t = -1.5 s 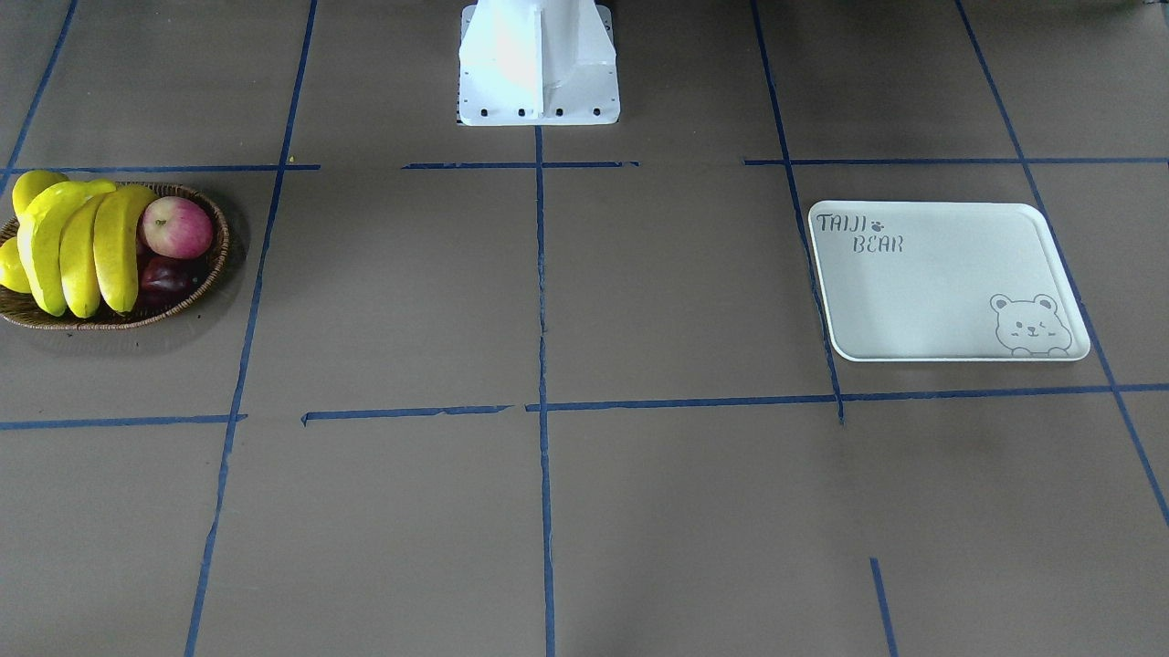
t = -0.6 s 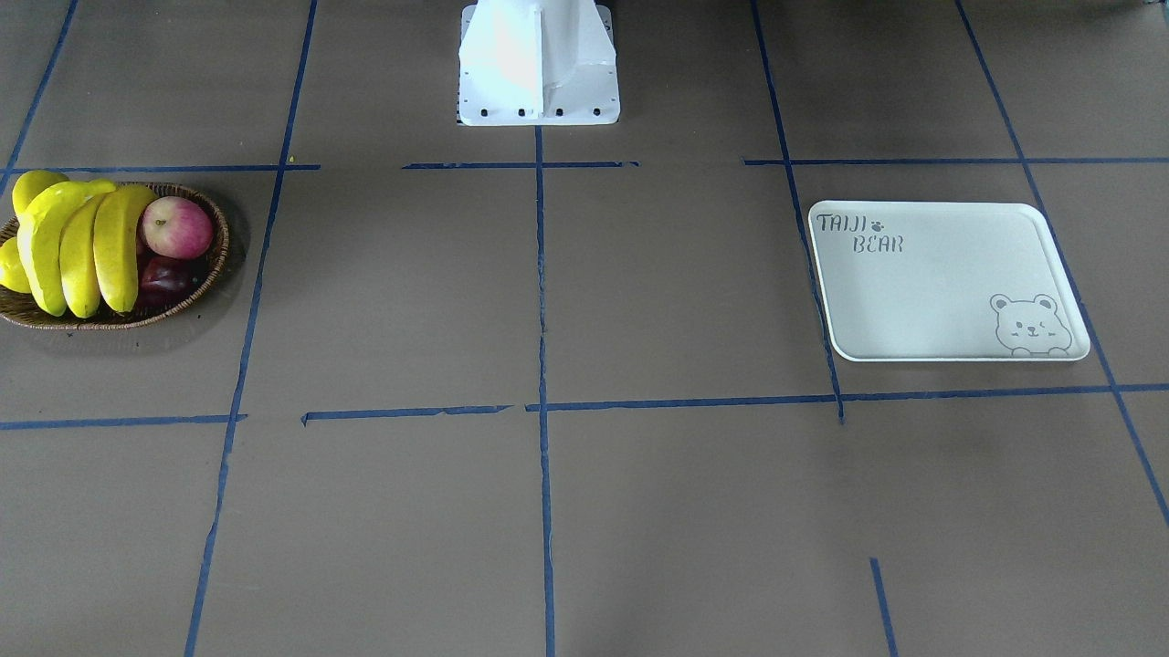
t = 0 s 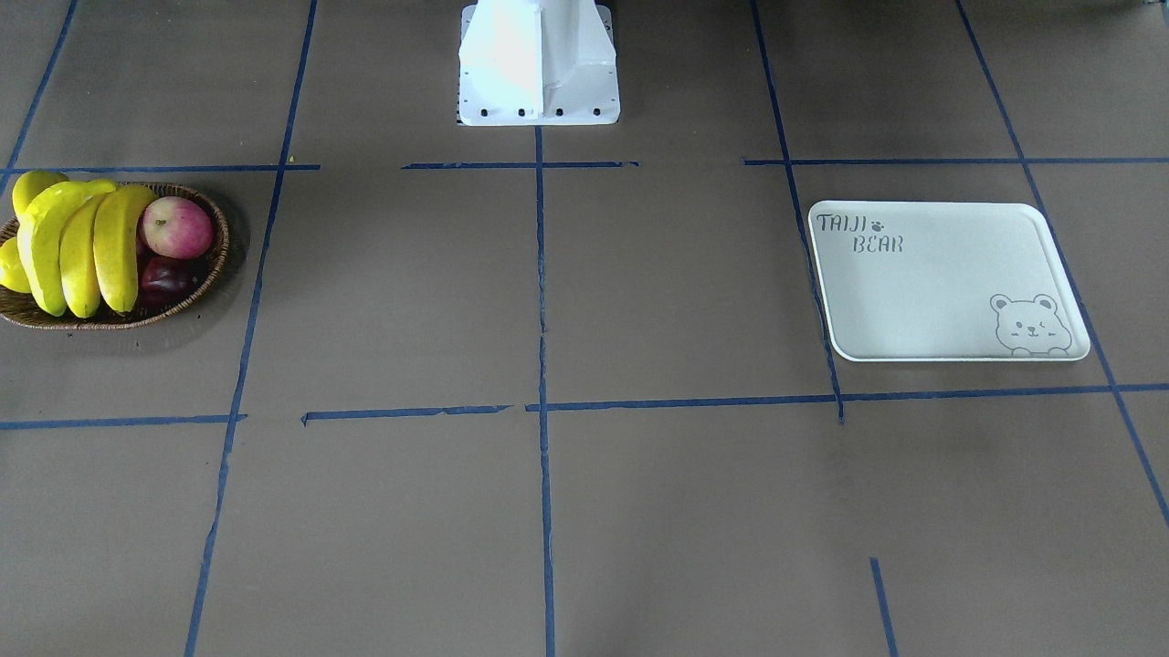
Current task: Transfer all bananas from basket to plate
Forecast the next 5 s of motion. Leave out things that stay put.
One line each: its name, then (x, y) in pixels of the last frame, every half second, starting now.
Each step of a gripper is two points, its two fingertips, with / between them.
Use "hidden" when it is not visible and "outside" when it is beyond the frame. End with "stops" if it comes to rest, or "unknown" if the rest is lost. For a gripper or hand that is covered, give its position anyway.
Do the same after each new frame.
yellow banana: (47, 239) (47, 239) (47, 239) (47, 239) (47, 239) (47, 239) (45, 240) (38, 243) (32, 245) (41, 245) (112, 246)
robot's left gripper: outside outside outside outside outside outside outside outside outside outside outside/(1144, 217)
robot's right gripper: outside outside (39, 178)/outside (59, 194)/(4, 180) (77, 200)/(21, 187) (88, 211)/(37, 200) (93, 216)/(54, 208) (87, 214)/(62, 210) (54, 204)/(27, 204) (69, 190)/(41, 197) (182, 205)/(155, 218)

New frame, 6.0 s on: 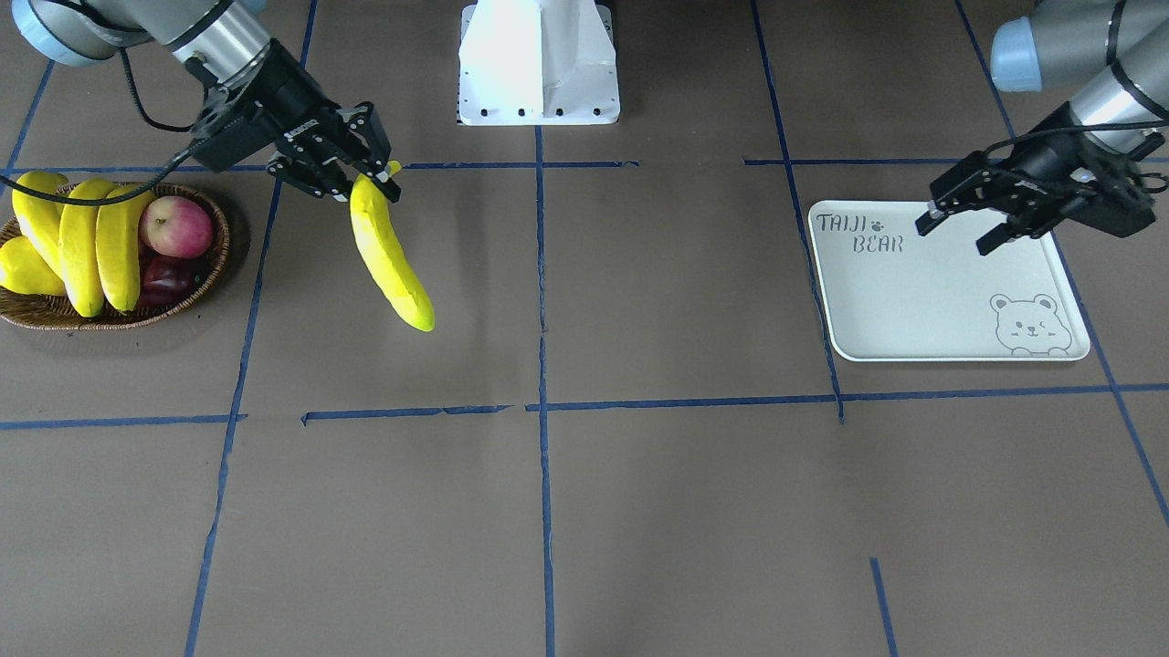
yellow banana: (385, 252) (442, 239) (499, 226) (556, 213) (565, 209) (573, 210) (582, 212) (592, 213) (705, 253) (824, 261) (920, 266)
robot's left gripper: (953, 249)/(899, 232) (776, 222)/(730, 218) (661, 212)/(618, 224) (615, 218)/(576, 238) (597, 214)/(558, 233) (584, 216)/(551, 232) (573, 224)/(555, 232) (587, 231)/(573, 238) (696, 273)/(685, 282) (832, 284)/(820, 293) (945, 280)/(931, 287)
robot's right gripper: (408, 197)/(384, 209) (495, 182)/(475, 197) (547, 165)/(527, 182) (568, 155)/(548, 173) (571, 153)/(551, 171) (572, 152)/(551, 170) (576, 148)/(552, 169) (572, 132)/(522, 175) (483, 181)/(426, 211) (338, 234)/(277, 255) (224, 241)/(160, 263)

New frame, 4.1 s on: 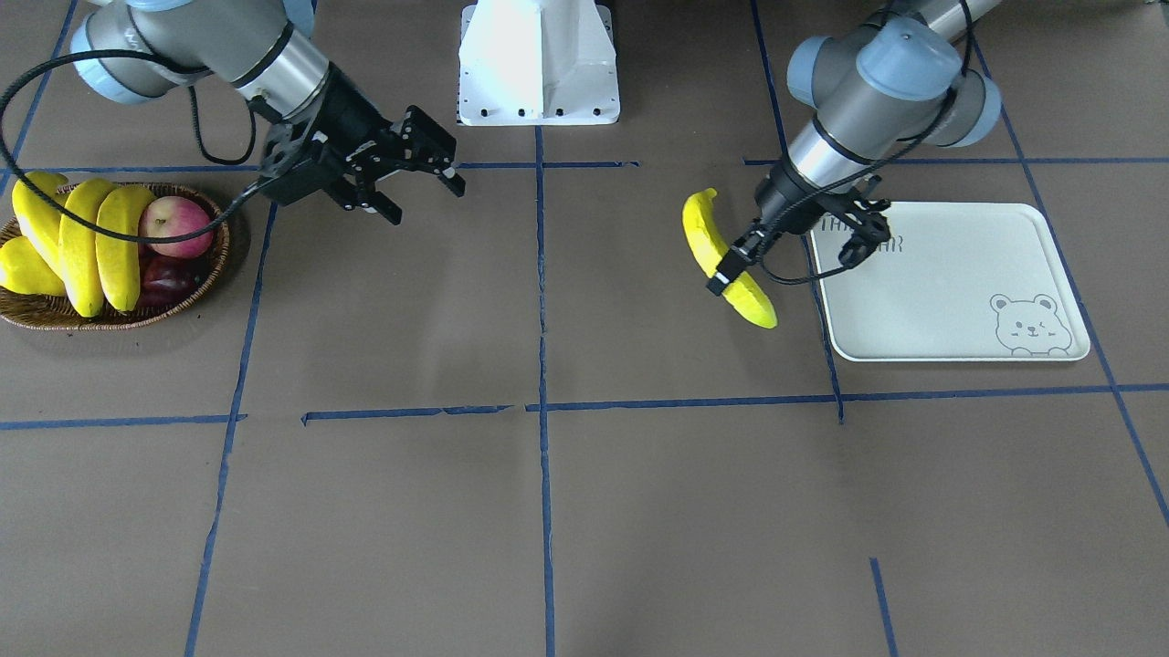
yellow banana: (722, 259) (841, 262) (930, 268) (998, 275) (1060, 284) (1047, 295) stops
robot's left gripper: (719, 279)/(709, 289) (845, 283)/(834, 293) (963, 281)/(948, 288) (1045, 294)/(1028, 298) (1054, 297)/(1037, 301) (1065, 298)/(1029, 304) (1063, 287)/(1012, 293) (1050, 274)/(997, 282) stops
robot's right gripper: (463, 190)/(406, 218) (321, 237)/(260, 258) (210, 241)/(145, 263) (150, 238)/(80, 261) (148, 237)/(78, 261) (148, 233)/(77, 257) (136, 225)/(64, 246) (126, 211)/(54, 224) (108, 176)/(40, 198) (74, 175)/(10, 205) (57, 192)/outside

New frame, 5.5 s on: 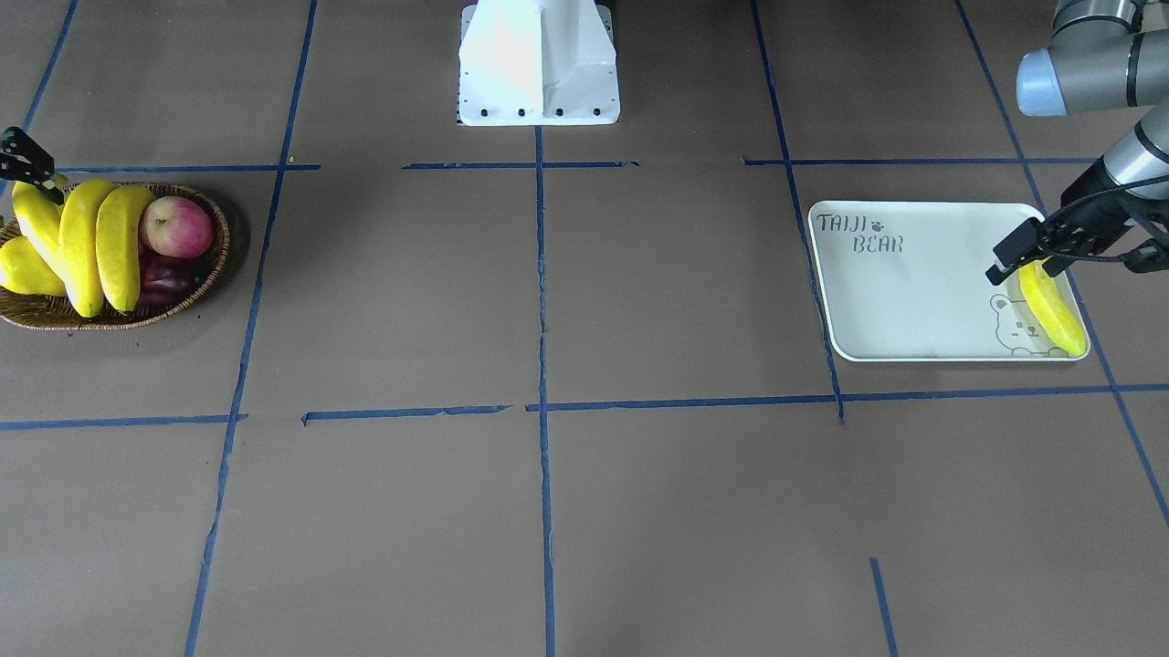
yellow banana: (44, 224) (53, 228) (56, 233) (49, 243) (94, 249) (238, 245) (382, 242) (475, 220) (558, 194) (577, 184) (580, 182)
robot's left gripper: (1042, 273)/(990, 280) (1042, 273)/(990, 280) (1042, 272)/(990, 279) (1041, 271)/(989, 276) (1002, 273)/(951, 270) (875, 266)/(827, 258) (768, 234)/(723, 231) (668, 213)/(629, 223) (617, 202)/(576, 219) (606, 196)/(565, 213) (595, 201)/(567, 213)
robot's right gripper: (79, 208)/(29, 229) (88, 215)/(60, 227) (57, 210)/(30, 220) (20, 212)/outside (98, 222)/(74, 237) (236, 217)/(215, 235) (393, 208)/(372, 225) (514, 184)/(491, 202) (574, 157)/(550, 176) (586, 146)/(562, 165) (588, 144)/(564, 163)

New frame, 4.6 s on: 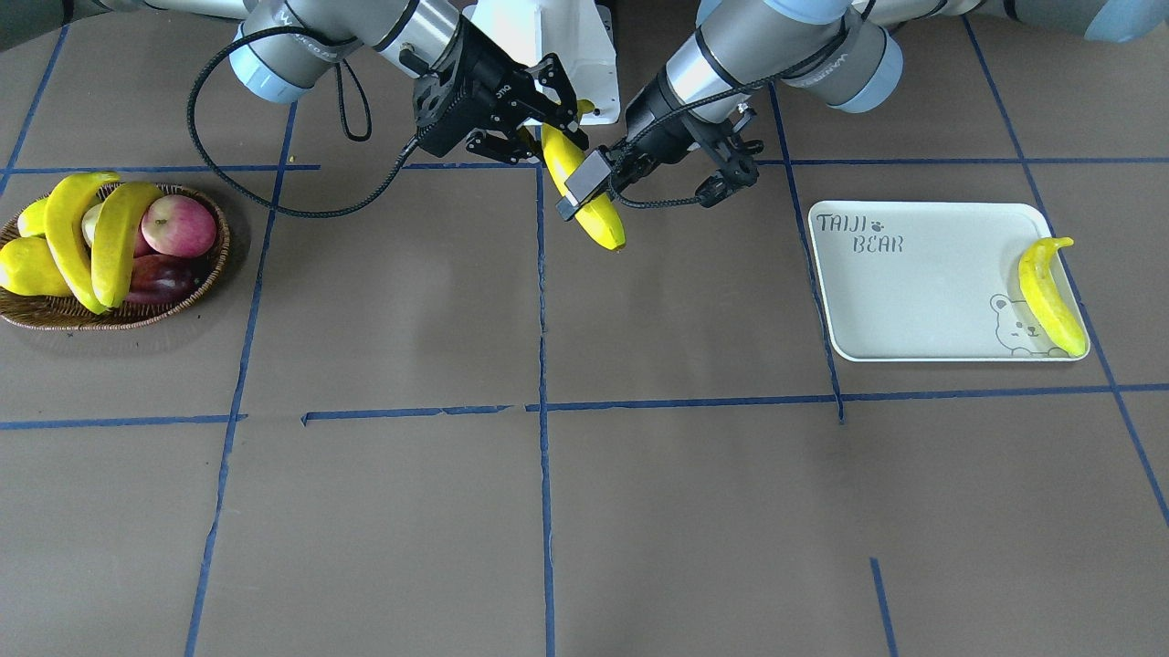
yellow banana: (579, 183) (580, 181) (591, 182) (645, 193) (742, 216) (839, 239) (902, 257) (948, 272) (981, 282) (993, 285) (1005, 287)
robot's left gripper: (604, 196)/(564, 213) (590, 204)/(570, 212) (592, 204)/(576, 211) (645, 227)/(631, 236) (746, 253)/(730, 262) (839, 260)/(820, 268) (945, 297)/(927, 308) (989, 309)/(972, 319) (1017, 304)/(1001, 313) (1038, 297)/(1015, 307) (1059, 278)/(1021, 290)
robot's right gripper: (587, 145)/(563, 164) (588, 143)/(563, 164) (589, 125)/(536, 169) (517, 145)/(460, 186) (386, 190)/(330, 223) (280, 229)/(216, 256) (228, 234)/(160, 262) (228, 233)/(160, 261) (229, 234)/(161, 262) (228, 235)/(160, 262) (206, 225)/(136, 252)

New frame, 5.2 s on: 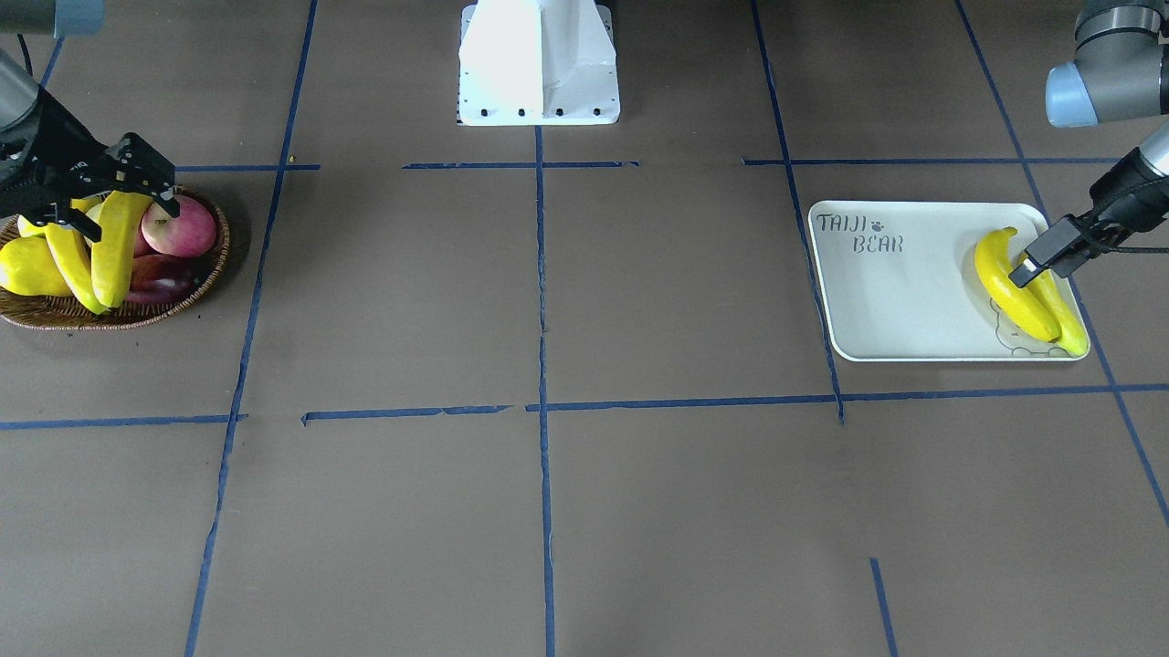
yellow banana: (71, 241) (71, 241) (71, 241) (71, 241) (69, 242) (68, 243) (51, 243) (33, 244) (35, 245) (157, 245) (280, 245)
robot's left gripper: (1053, 275)/(1014, 284) (1043, 271)/(1001, 276) (1041, 269)/(999, 273) (1040, 268)/(998, 273) (1039, 268)/(997, 273) (1039, 269)/(997, 273) (1039, 269)/(997, 274) (1033, 268)/(990, 273) (1026, 268)/(984, 272) (989, 274)/(948, 272) (887, 271)/(852, 275)
robot's right gripper: (181, 215)/(110, 238) (100, 193)/(24, 210) (79, 197)/(6, 208) (92, 212)/(28, 219) (93, 214)/(33, 219) (91, 217)/(41, 220) (91, 217)/(57, 220) (59, 208)/(24, 212) (24, 210)/outside (115, 226)/(79, 238) (259, 223)/(227, 240)

